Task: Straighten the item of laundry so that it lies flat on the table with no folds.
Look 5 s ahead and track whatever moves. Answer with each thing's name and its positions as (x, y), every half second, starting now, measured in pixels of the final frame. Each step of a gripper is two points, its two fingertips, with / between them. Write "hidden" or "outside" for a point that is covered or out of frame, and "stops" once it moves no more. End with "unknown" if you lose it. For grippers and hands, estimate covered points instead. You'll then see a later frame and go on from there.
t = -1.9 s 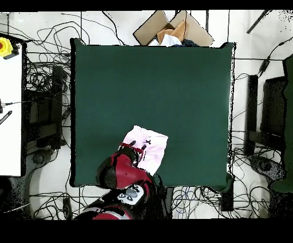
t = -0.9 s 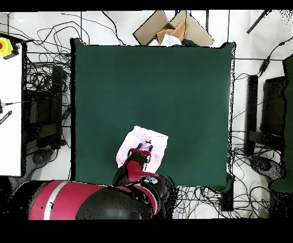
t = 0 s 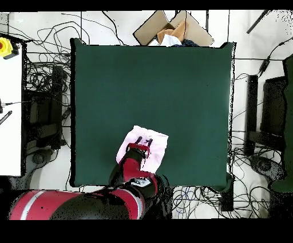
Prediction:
gripper: (142, 138)/(149, 139) (142, 131)/(150, 132) (148, 138)/(155, 140) (148, 146)/(156, 147) (147, 144)/(154, 144) (144, 136)/(151, 136) (144, 134)/(153, 135) (141, 146)/(148, 146) (139, 149)/(146, 148) (139, 148)/(146, 148) (139, 144)/(146, 145)

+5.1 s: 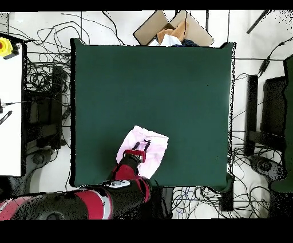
pink shorts with dark bow: (142, 152) (142, 152) (143, 151) (144, 148) (147, 140) (148, 134) stops
gripper: (139, 144)/(146, 144) (140, 143)/(146, 144) (141, 142)/(148, 142) (144, 137)/(151, 137) (148, 125)/(156, 125) (149, 117)/(157, 118) (149, 113)/(157, 113) (152, 120)/(160, 121) (152, 124)/(159, 126) (144, 115)/(151, 115) (134, 116)/(141, 116)

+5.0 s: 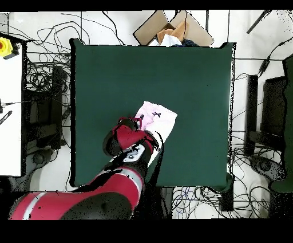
gripper: (133, 116)/(140, 116) (133, 117)/(140, 117) (133, 114)/(141, 114) (133, 113)/(141, 113) (132, 113)/(140, 113) (132, 112)/(139, 113) (130, 112)/(138, 113) (130, 112)/(137, 113) (129, 111)/(137, 112) (129, 110)/(136, 112) (126, 106)/(134, 108)

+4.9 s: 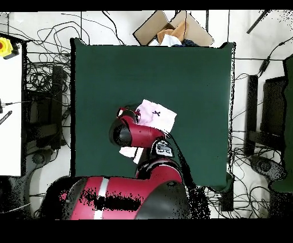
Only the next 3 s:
pink shorts with dark bow: (148, 132) (139, 121) (122, 114) stops
gripper: (127, 108)/(135, 110) (107, 95)/(115, 97) (83, 97)/(91, 98) (83, 104)/(91, 105) (97, 105)/(105, 106) (103, 101)/(111, 103) (117, 113)/(125, 114)

